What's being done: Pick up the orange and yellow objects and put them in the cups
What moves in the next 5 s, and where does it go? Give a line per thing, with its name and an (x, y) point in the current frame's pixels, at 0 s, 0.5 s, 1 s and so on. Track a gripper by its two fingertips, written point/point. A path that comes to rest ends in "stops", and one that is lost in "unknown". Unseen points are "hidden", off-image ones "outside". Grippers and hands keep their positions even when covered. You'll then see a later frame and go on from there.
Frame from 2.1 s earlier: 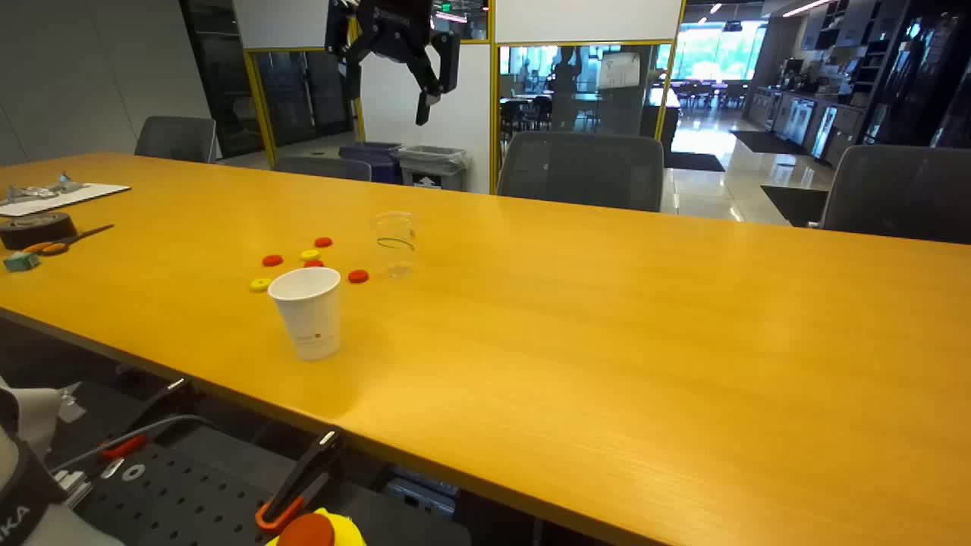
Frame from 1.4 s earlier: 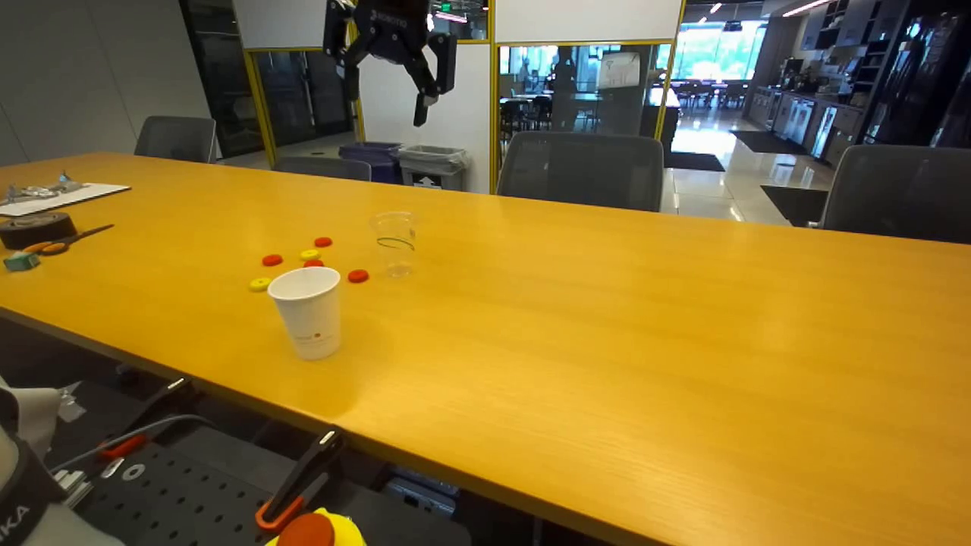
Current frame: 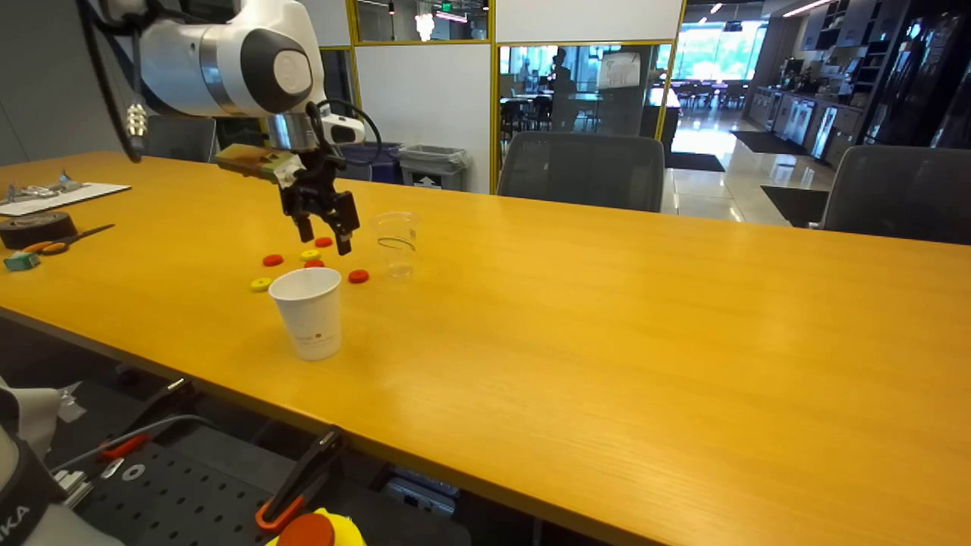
orange disc: (358, 276) (358, 276) (358, 276) (358, 276) (358, 276) (358, 275) (352, 261) (350, 227) (372, 203) (393, 210) (397, 246)
gripper: (344, 252)/(309, 241) (361, 260)/(332, 250) (372, 276)/(346, 264) (373, 281)/(349, 267) (371, 285)/(353, 273) (370, 282)/(360, 275) (361, 265)/(350, 259) (361, 231)/(349, 227) (383, 206)/(370, 204) (405, 215)/(393, 212) (418, 217)/(396, 212)

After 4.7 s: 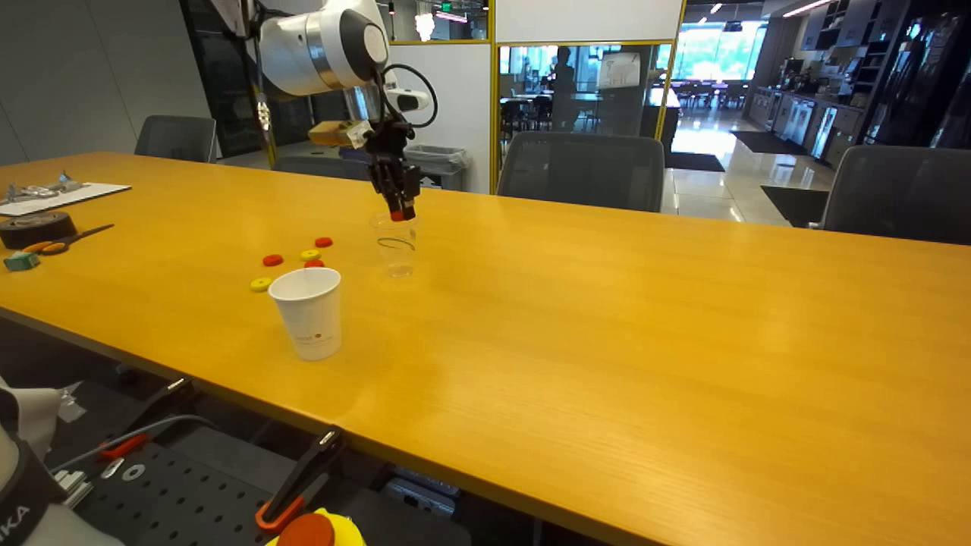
orange disc: (399, 214) (396, 262) stops
orange disc: (323, 241) (323, 241) (323, 241) (323, 241) (323, 241) (323, 241) (323, 241) (324, 242) (325, 243) (354, 226) (387, 206)
gripper: (410, 218)/(398, 215) (419, 214)/(393, 208) (391, 191)/(362, 188) (314, 193)/(280, 191) (296, 222)/(260, 220) (315, 234)/(279, 233) (336, 240)/(302, 239) (343, 243)/(314, 241) (338, 242)/(322, 241) (352, 224)/(337, 223) (396, 198)/(381, 198)

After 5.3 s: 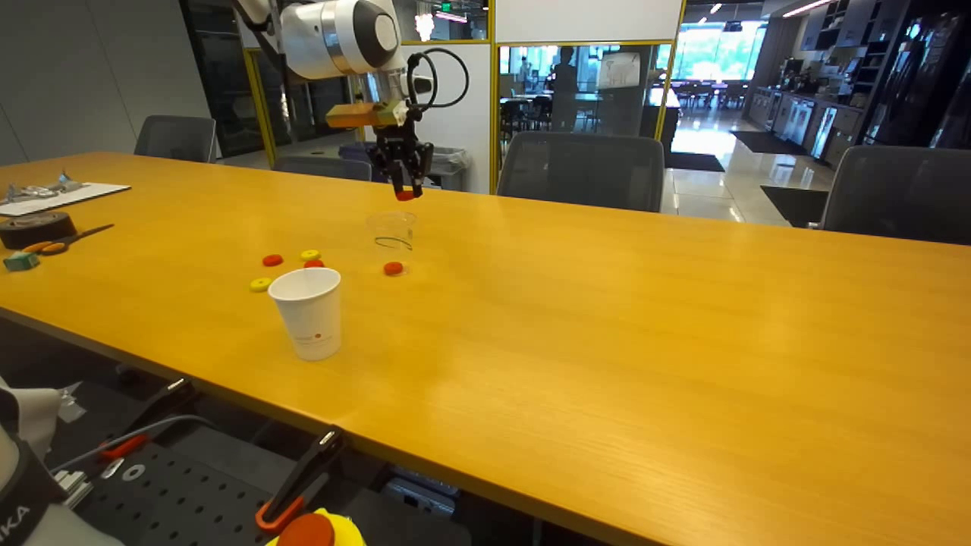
orange disc: (405, 196) (404, 198) (389, 213) (388, 242) (398, 264) stops
gripper: (419, 196)/(402, 196) (419, 200)/(401, 200) (400, 208)/(382, 207) (402, 209)/(373, 206) (389, 203)/(349, 199) (319, 213)/(277, 210) (308, 236)/(267, 234) (323, 248)/(284, 245) (329, 254)/(291, 251) (330, 256)/(294, 253) (325, 256)/(308, 254)

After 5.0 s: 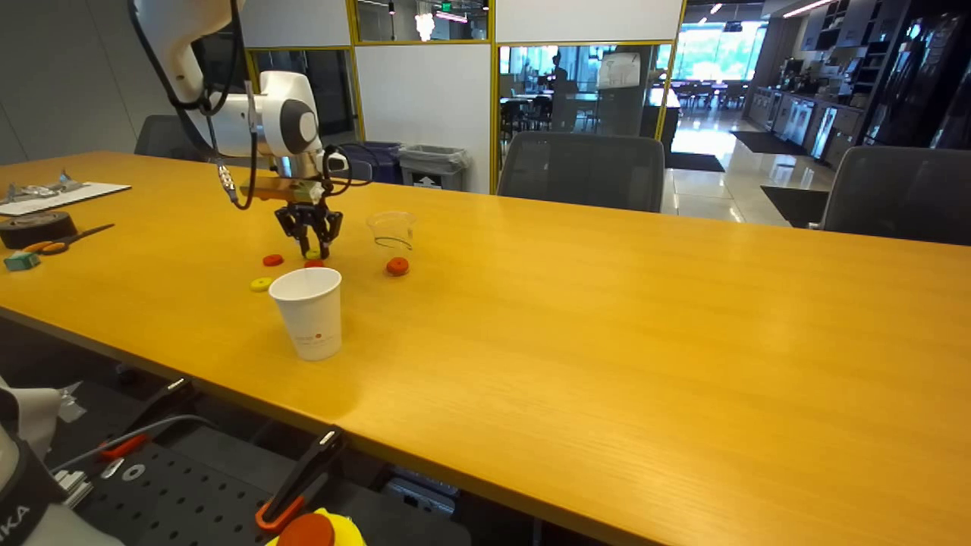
yellow disc: (313, 255) (313, 249) (325, 234) (338, 240) (337, 250) (334, 258) (327, 262) (320, 267) (316, 273) hidden hidden
gripper: (325, 256)/(308, 254) (326, 250)/(309, 249) (339, 234)/(321, 234) (353, 242)/(333, 240) (358, 244)/(337, 241) (351, 260)/(330, 257) (343, 259)/(323, 256) (337, 271)/(316, 267) (330, 279)/(309, 275) (338, 275)/(297, 266) (331, 242)/(284, 237)

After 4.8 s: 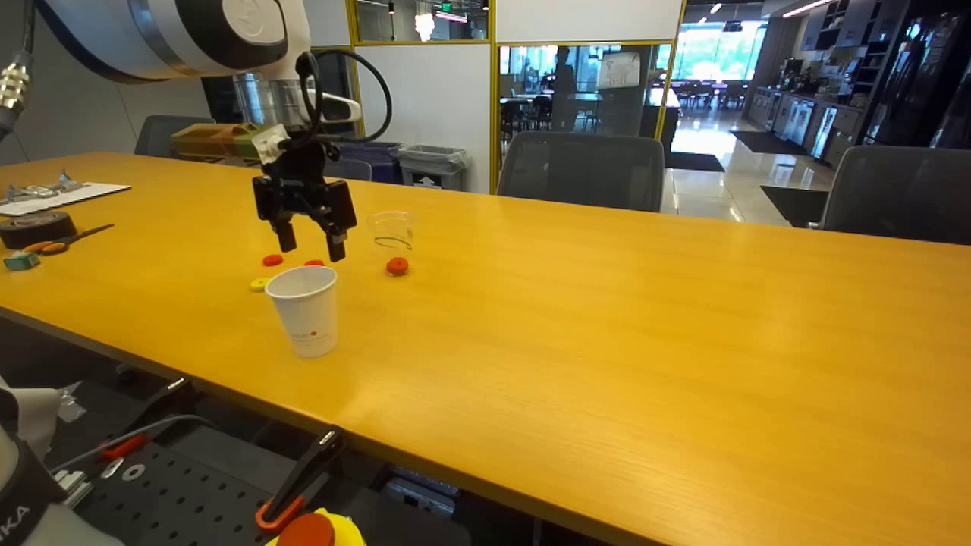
gripper: (337, 259)/(292, 251) (314, 222)/(267, 220) (306, 232)/(263, 228) (316, 257)/(278, 247) (317, 272)/(284, 258) (312, 280)/(279, 265) (320, 279)/(289, 266) (317, 284)/(287, 272) (315, 286)/(284, 275) (317, 285)/(293, 276) (316, 281)/(303, 277)

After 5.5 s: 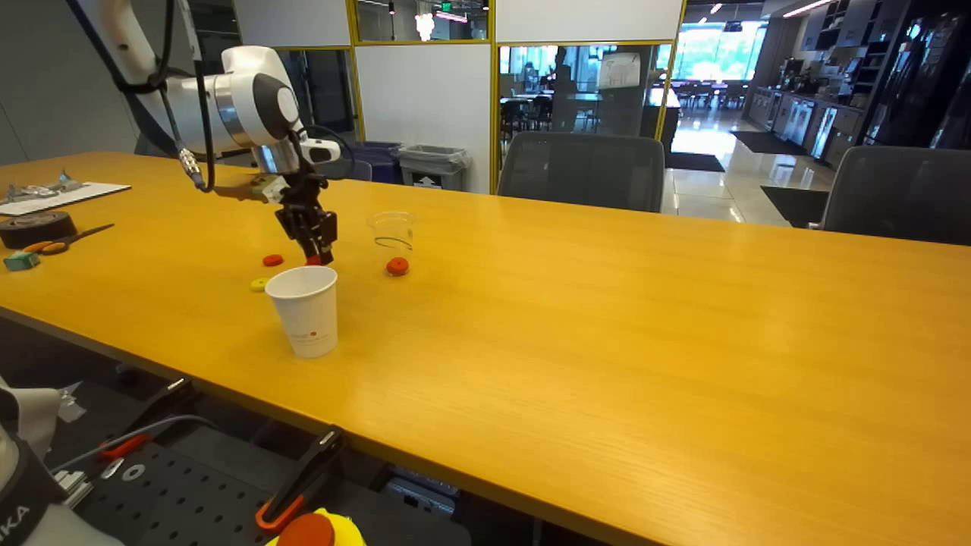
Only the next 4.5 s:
orange disc: (316, 261) (335, 214) (370, 198) (390, 211) (394, 243) (393, 252) stops
gripper: (327, 261)/(314, 259) (347, 215)/(333, 213) (382, 196)/(368, 194) (403, 214)/(387, 211) (408, 219)/(386, 216) (409, 207)/(375, 203) (356, 201)/(320, 198) (310, 220)/(272, 217) (320, 242)/(287, 234) (329, 260)/(299, 249)

